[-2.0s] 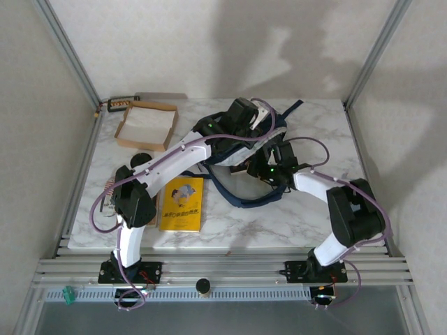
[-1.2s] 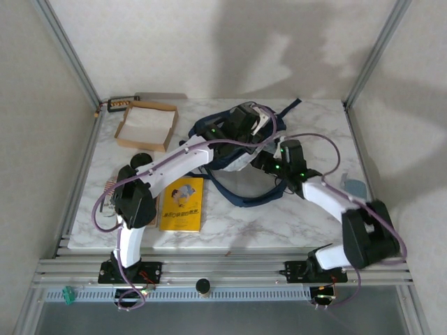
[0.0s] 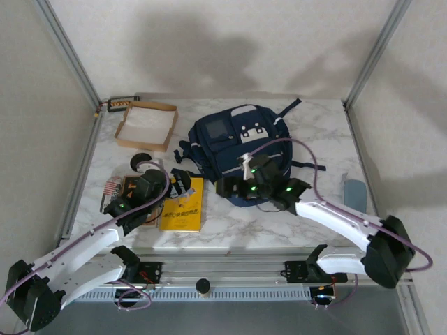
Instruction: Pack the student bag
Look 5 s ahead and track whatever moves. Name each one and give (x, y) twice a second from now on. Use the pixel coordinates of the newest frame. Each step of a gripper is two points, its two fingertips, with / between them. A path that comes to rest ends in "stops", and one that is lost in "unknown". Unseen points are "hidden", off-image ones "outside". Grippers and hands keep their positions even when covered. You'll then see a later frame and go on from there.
yellow book: (182, 204) (182, 204) (181, 204) (181, 204) (180, 204) (180, 204) (191, 208) stops
robot's left gripper: (163, 183)/(185, 175) (155, 206)/(175, 195) (158, 206)/(176, 196) (159, 205)/(176, 196) (159, 205)/(176, 196) (158, 204)/(176, 194) (150, 179)/(169, 166) (158, 202)/(175, 189) (167, 209)/(181, 198) stops
robot's right gripper: (217, 187)/(237, 187) (200, 206)/(217, 206) (193, 208)/(205, 208) (193, 208)/(200, 208) (196, 207)/(198, 207) (193, 203)/(193, 203) (193, 173)/(194, 173) (206, 203)/(214, 203) (203, 211)/(214, 210) (200, 213)/(208, 212) (202, 209)/(203, 209)

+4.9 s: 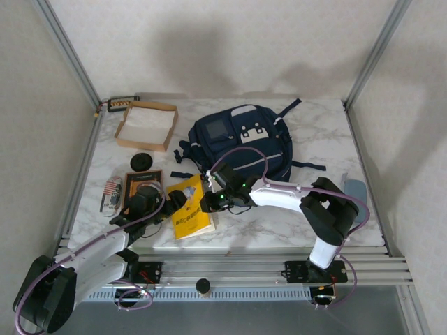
yellow book: (189, 207) (189, 203) (194, 183) (199, 163) (205, 151) (213, 151) (218, 149) (251, 133) (309, 133) (310, 137) (310, 144)
robot's left gripper: (169, 208)/(183, 197) (163, 199)/(179, 186) (163, 174)/(180, 162) (187, 173)/(198, 163) (198, 165)/(199, 164) (208, 163)/(209, 162) (210, 163)/(211, 162) (216, 161)/(227, 159) (243, 171)/(256, 181) (247, 165)/(260, 179) (254, 169)/(254, 169)
robot's right gripper: (202, 209)/(204, 209) (198, 202)/(199, 202) (216, 167)/(216, 167) (219, 159)/(219, 159) (224, 159)/(225, 159) (229, 160)/(236, 168) (233, 163)/(234, 165) (260, 148)/(261, 149) (309, 146)/(310, 148) (311, 150)/(312, 152) (310, 152)/(311, 153)

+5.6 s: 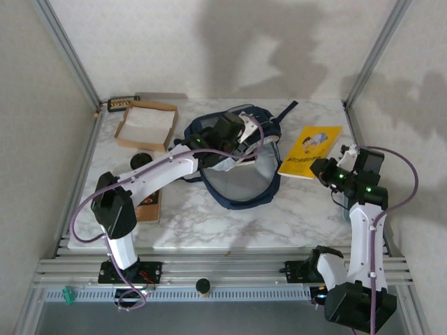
yellow book: (310, 152) (265, 160) (236, 157) (237, 157) (236, 154) (235, 149) hidden hidden hidden hidden hidden
brown and black book: (142, 197) (142, 197) (142, 197) (142, 197) (142, 197) (142, 197) (142, 197) (142, 197) (142, 197) (142, 197) (151, 199)
robot's left gripper: (242, 138)/(242, 138) (241, 134)/(242, 134) (242, 135)/(242, 135) (242, 134)/(242, 134) (243, 136)/(243, 136) (243, 135)/(244, 135) (236, 162)/(247, 168) (145, 178)/(167, 168) (122, 194)/(143, 180) (124, 192)/(144, 178) (132, 194)/(152, 180)
robot's right gripper: (310, 165)/(312, 167) (258, 185)/(260, 186) (242, 162)/(249, 166) (247, 172)/(258, 175) (238, 174)/(242, 175) (243, 172)/(251, 172) (250, 166)/(262, 165) (216, 186)/(228, 184) (205, 194)/(217, 193) (205, 193)/(218, 191) (207, 193)/(221, 192)

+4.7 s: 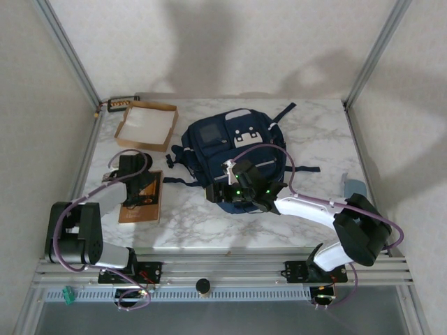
brown and black book: (142, 197) (158, 200) (158, 200) (158, 200) (156, 199) (154, 198) (168, 182) (187, 162) (200, 150) (206, 152) (213, 153)
robot's left gripper: (125, 192)/(145, 178) (141, 198)/(161, 184) (133, 211)/(152, 194) (139, 213)/(154, 199) (138, 213)/(152, 199) (137, 213)/(151, 199) (127, 193)/(145, 174) (138, 170)/(156, 154) (177, 168)/(189, 159) (198, 163)/(202, 160) (208, 162)/(210, 161)
robot's right gripper: (206, 193)/(220, 192) (208, 193)/(222, 191) (180, 203)/(194, 201) (168, 204)/(178, 203) (169, 203)/(176, 202) (168, 200)/(170, 200) (161, 195)/(162, 195) (195, 161)/(195, 161) (216, 156)/(216, 156) (224, 156)/(224, 156) (228, 156)/(236, 162)

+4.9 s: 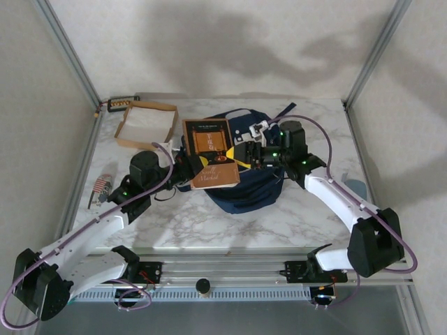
brown and black book: (211, 154) (221, 152) (248, 143) (276, 140) (298, 142) (300, 146) (284, 151) (256, 158) (235, 164) (235, 163) (235, 157)
robot's left gripper: (205, 162)/(206, 161) (218, 162)/(219, 161) (224, 159)/(229, 157) (236, 171)/(253, 183) (241, 171)/(253, 185) (248, 174)/(248, 174) (243, 141)/(243, 141) (242, 136)/(243, 136) stops
robot's right gripper: (227, 155)/(233, 160) (231, 161)/(235, 169) (248, 158)/(249, 159) (298, 147)/(299, 149) (303, 151)/(304, 152) (303, 152)/(304, 154) (306, 166)/(307, 167) (258, 184)/(259, 185) (244, 163)/(252, 168) (245, 181)/(256, 184) (239, 173)/(243, 173)

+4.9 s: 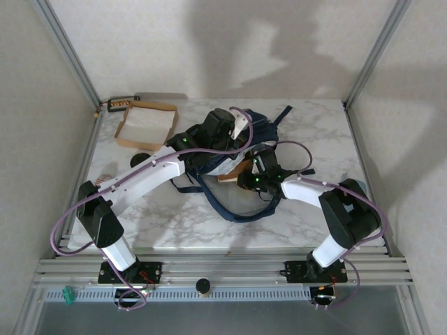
navy blue backpack: (235, 164) (236, 165) (241, 161) (247, 156) (250, 153) (252, 151) (253, 148) stops
robot's left gripper: (241, 136)/(241, 137) (247, 137)/(247, 137) (269, 142)/(273, 143) (207, 140)/(222, 138) (180, 166)/(195, 159) (188, 168)/(201, 161) (191, 168)/(203, 159) (192, 169)/(205, 160) (197, 170)/(209, 161) (214, 178)/(221, 169) (218, 173)/(219, 172)
robot's right gripper: (239, 181)/(243, 182) (251, 170)/(259, 172) (284, 156)/(293, 159) (247, 177)/(259, 178) (216, 196)/(228, 196) (233, 187)/(246, 187) (227, 190)/(236, 191) (232, 184)/(238, 184) (233, 183)/(236, 183) (235, 182)/(235, 182) (237, 186)/(238, 186)

